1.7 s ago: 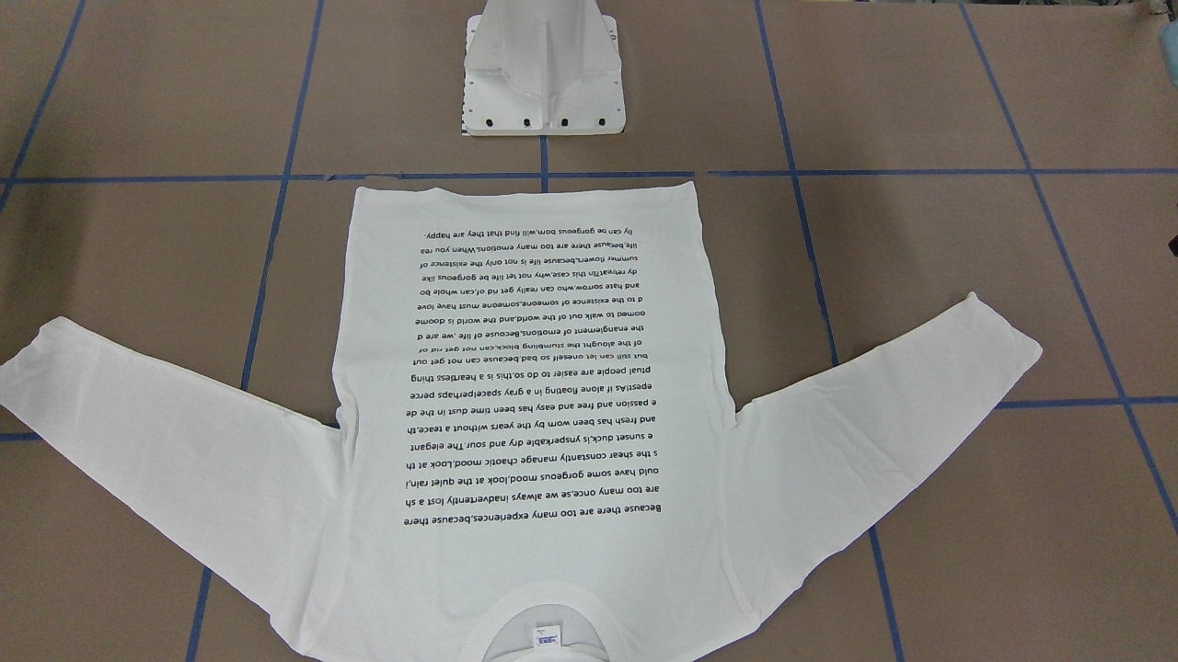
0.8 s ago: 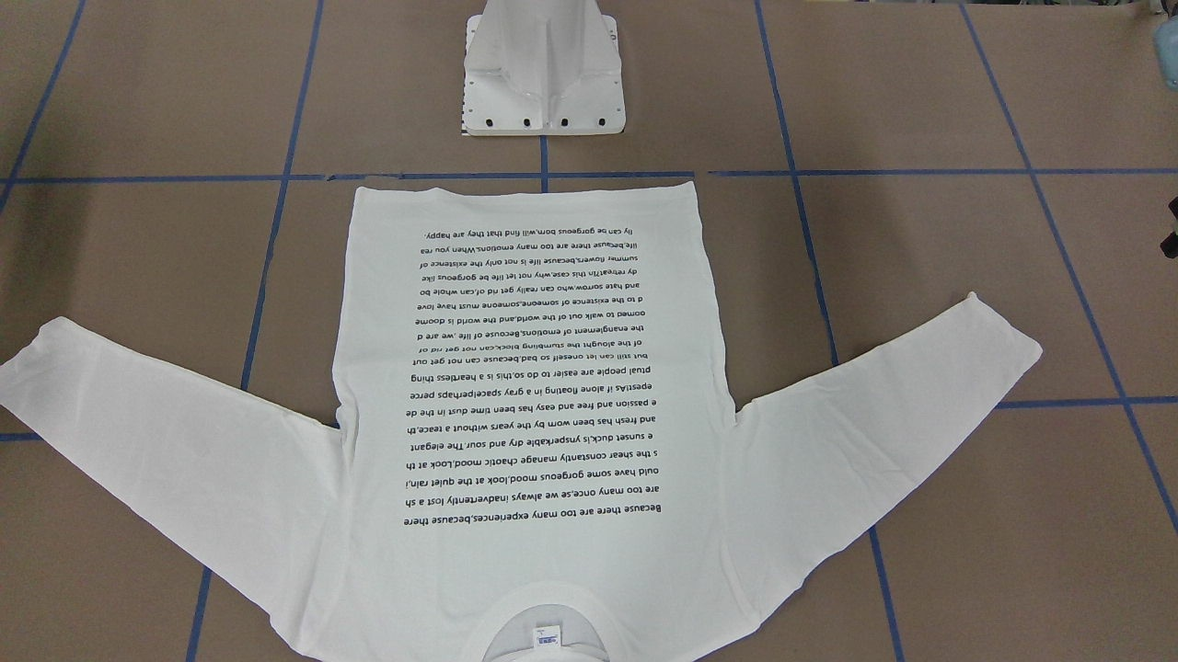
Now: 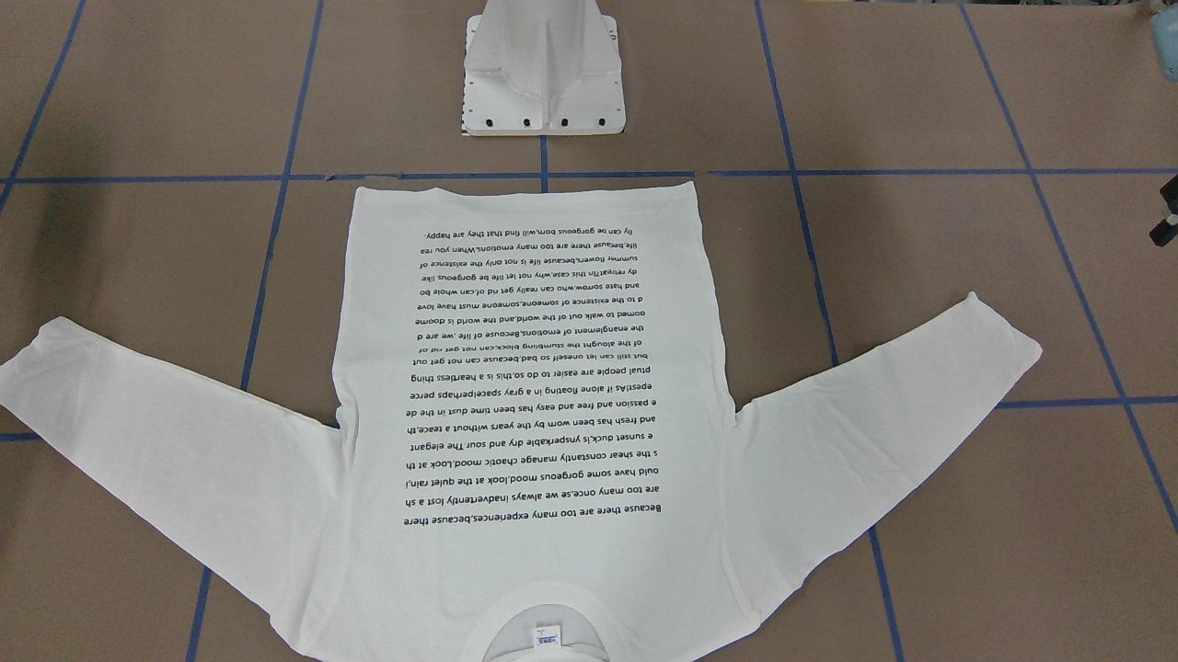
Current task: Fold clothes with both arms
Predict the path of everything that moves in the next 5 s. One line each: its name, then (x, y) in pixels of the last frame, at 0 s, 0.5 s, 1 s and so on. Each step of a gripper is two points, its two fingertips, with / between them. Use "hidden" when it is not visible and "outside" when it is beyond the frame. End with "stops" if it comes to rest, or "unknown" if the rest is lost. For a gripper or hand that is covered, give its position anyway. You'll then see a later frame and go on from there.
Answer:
white long-sleeve printed shirt: (530, 441) (530, 441) (530, 441) (530, 441) (530, 441) (530, 441) (542, 443) (554, 444) (567, 444) (579, 442) (585, 441)
robot's right gripper: outside (26, 317)/outside (55, 336)/(7, 319) (75, 344)/(33, 325) (75, 343)/(42, 328) (63, 337)/(60, 335) (91, 337)/(90, 337) (232, 396)/(231, 396) (522, 417)/(521, 416) (699, 375)/(698, 375) (719, 375)/(716, 374)

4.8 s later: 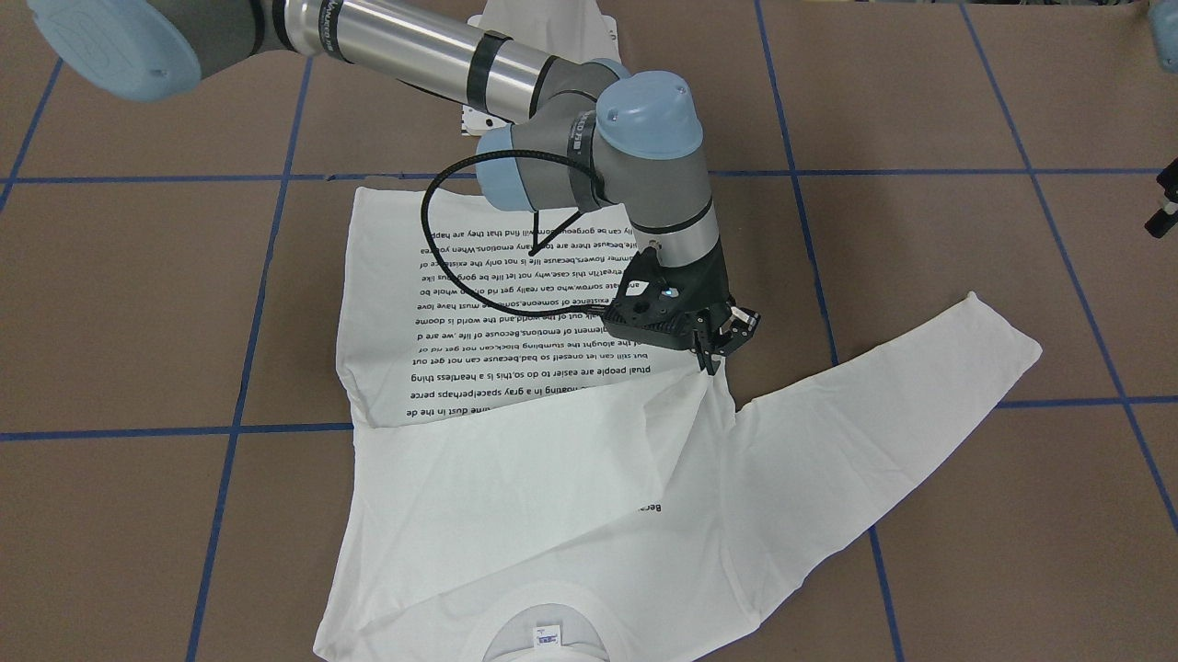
white long-sleeve printed shirt: (585, 441) (585, 441) (585, 441) (585, 441) (585, 441) (585, 441) (585, 441) (584, 441) (579, 441) (563, 439) (546, 438)
robot's left gripper: outside/(1155, 237) outside/(1151, 274) (1125, 350)/(1060, 338) (1067, 365)/(1013, 356) (1062, 363)/(1013, 358) (1054, 355)/(1009, 351) (1044, 349)/(1017, 347) (1020, 348)/(1019, 348) (955, 324)/(953, 324) (744, 314)/(743, 314) (521, 352)/(520, 352)
robot's right gripper: (716, 371)/(715, 371) (731, 383)/(701, 377) (749, 380)/(677, 367) (590, 433)/(525, 409) (473, 433)/(418, 407) (460, 432)/(406, 405) (462, 432)/(408, 405) (461, 433)/(407, 405) (404, 440)/(352, 413) (288, 453)/(231, 434) (158, 449)/(102, 434)

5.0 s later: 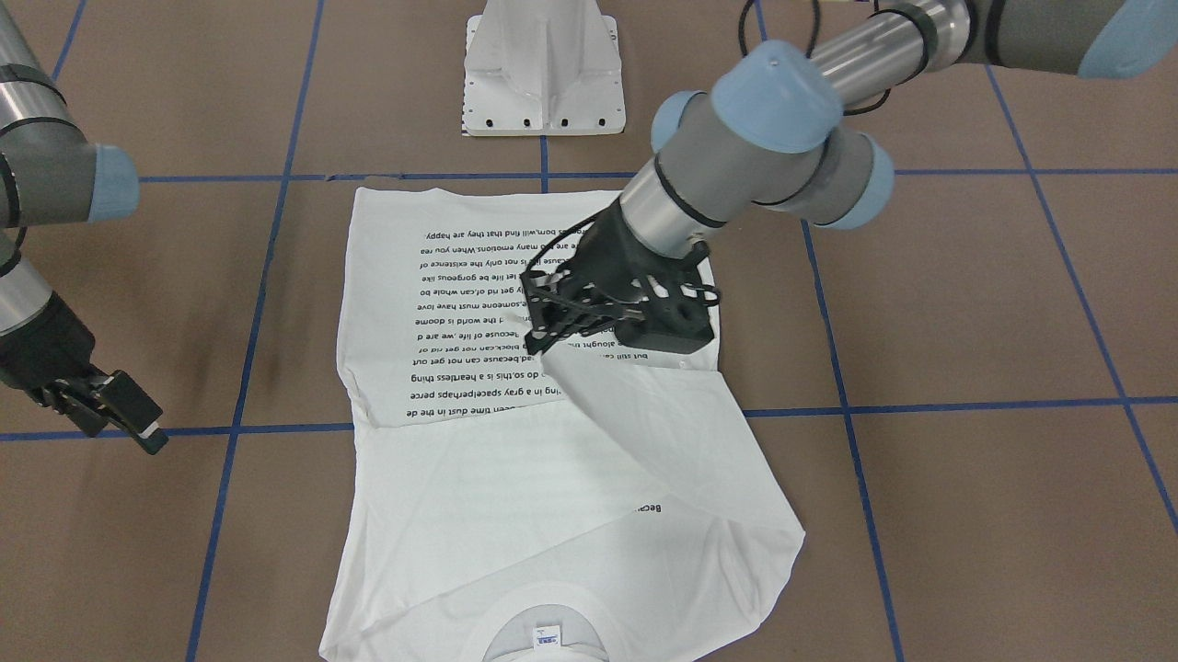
robot's left gripper: (505, 355)/(503, 355) (395, 366)/(394, 366) (364, 383)/(363, 383) (351, 376)/(331, 375) (368, 324)/(304, 316) (498, 245)/(442, 229) (571, 208)/(524, 191) (587, 207)/(541, 190) (593, 210)/(547, 194) (598, 213)/(553, 197) (602, 214)/(556, 199)
robot's right gripper: (148, 448)/(92, 432) (87, 440)/(28, 427) (84, 439)/(25, 425) (86, 436)/(28, 422) (145, 349)/(92, 342) (243, 247)/(202, 237) (339, 219)/(303, 205) (382, 208)/(349, 191) stops

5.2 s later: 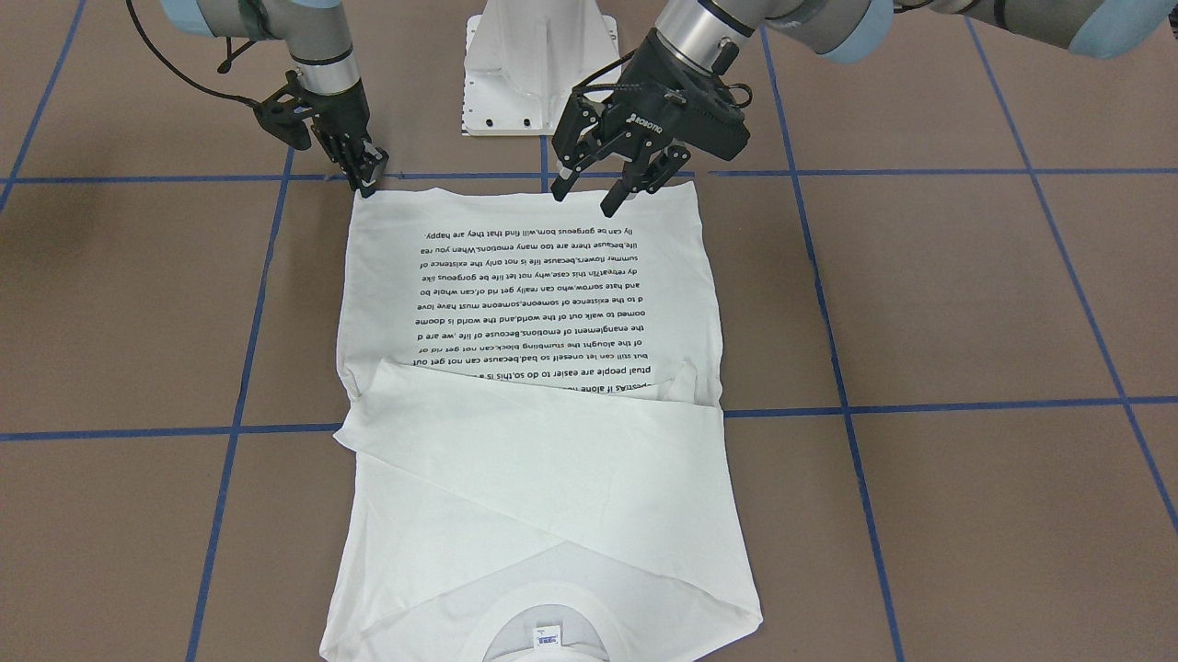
white long-sleeve printed shirt: (537, 432) (537, 432) (537, 432) (536, 430) (536, 428) (536, 428) (536, 428) (537, 404) (540, 375) (541, 362) (542, 385)
robot's left gripper: (602, 215)/(556, 199) (609, 217)/(565, 204) (687, 220)/(651, 220) (716, 203)/(682, 211) (703, 187)/(674, 195) (695, 182)/(673, 189) (688, 184)/(681, 186) (676, 169)/(676, 169) (670, 101)/(670, 101) (664, 74)/(663, 74) (676, 108)/(675, 108)
robot's right gripper: (371, 198)/(359, 191) (366, 188)/(365, 188) (357, 177)/(356, 177) (350, 172)/(350, 172) (351, 172)/(350, 171) (351, 171)/(351, 171) (351, 172)/(351, 171) (357, 164)/(356, 164) (377, 128)/(377, 128) (373, 88)/(373, 88) (350, 115)/(350, 115)

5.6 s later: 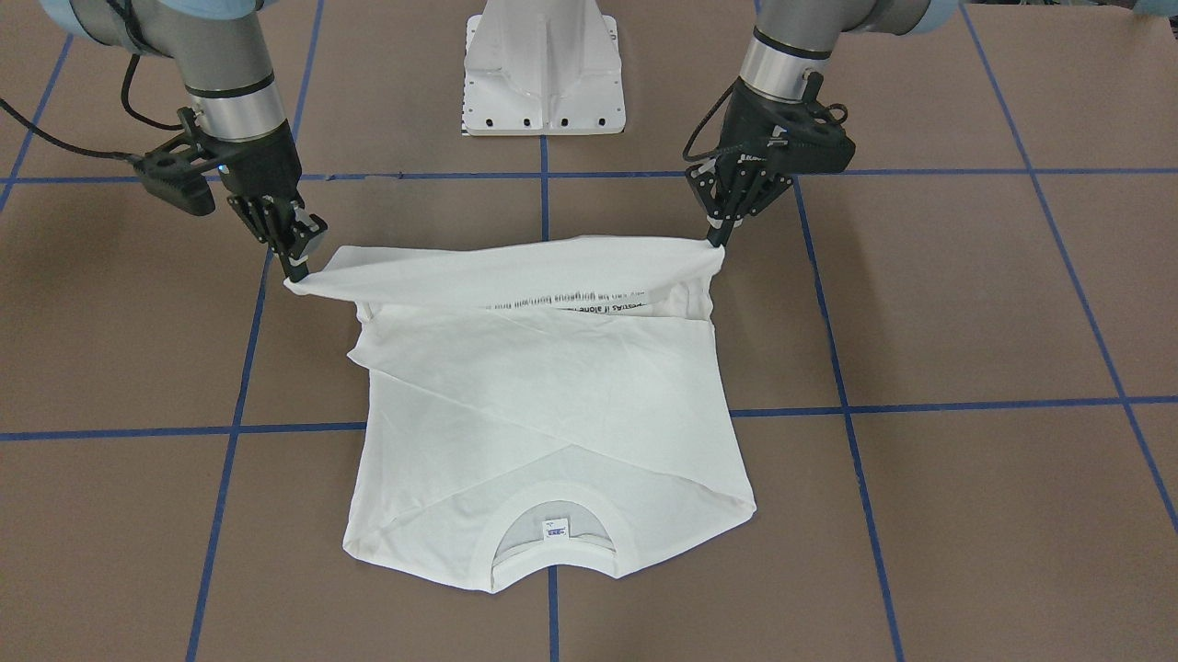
white long-sleeve printed shirt: (543, 412) (545, 420) (547, 429) stops
robot's left gripper: (714, 243)/(713, 243) (739, 349)/(738, 349) (733, 422)/(733, 422) (756, 449)/(755, 449) (772, 457)/(772, 457) (777, 457)/(775, 458) (800, 450)/(778, 454) (809, 444)/(771, 451) stops
robot's right gripper: (304, 272)/(304, 272) (291, 388)/(291, 388) (325, 463)/(325, 463) (332, 497)/(332, 496) (335, 512)/(335, 512) (344, 526)/(342, 525) (360, 533)/(326, 509) (360, 416)/(327, 391) (379, 335)/(351, 309) (381, 336)/(354, 311) (373, 329)/(365, 322)

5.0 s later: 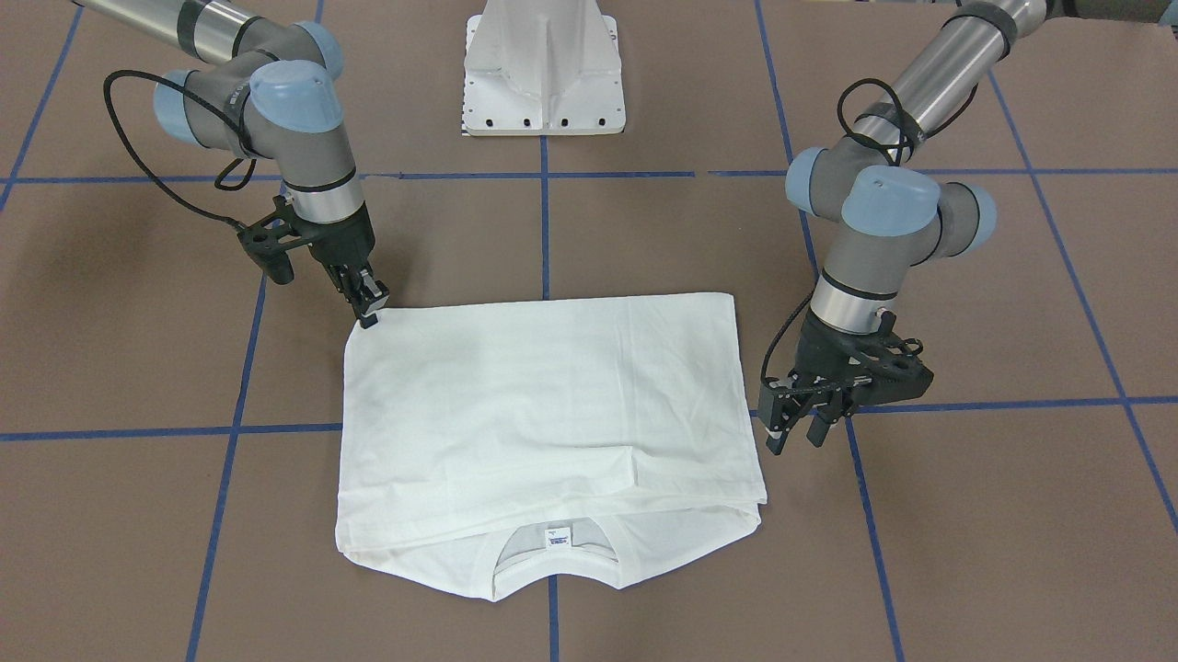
white long-sleeve printed shirt: (548, 438) (517, 390) (492, 339) (467, 288) (444, 241) (444, 241) (444, 241) (445, 243) (457, 256) (496, 304) (534, 352)
robot's left gripper: (811, 445)/(773, 451) (795, 433)/(757, 438) (723, 314)/(680, 313) (657, 201)/(605, 198) (631, 172)/(585, 181) (641, 207)/(602, 222) (642, 220)/(614, 232) (634, 236)/(633, 236) (676, 313)/(676, 314) (690, 477)/(689, 478) (701, 495)/(667, 503)
robot's right gripper: (371, 328)/(366, 323) (368, 253)/(366, 252) (384, 115)/(382, 114) (389, 62)/(374, 53) (416, 131)/(372, 99) (390, 226)/(346, 193) (384, 257)/(342, 224) (384, 259)/(343, 225) (384, 262)/(342, 228) (392, 260)/(350, 226) (424, 260)/(381, 230)

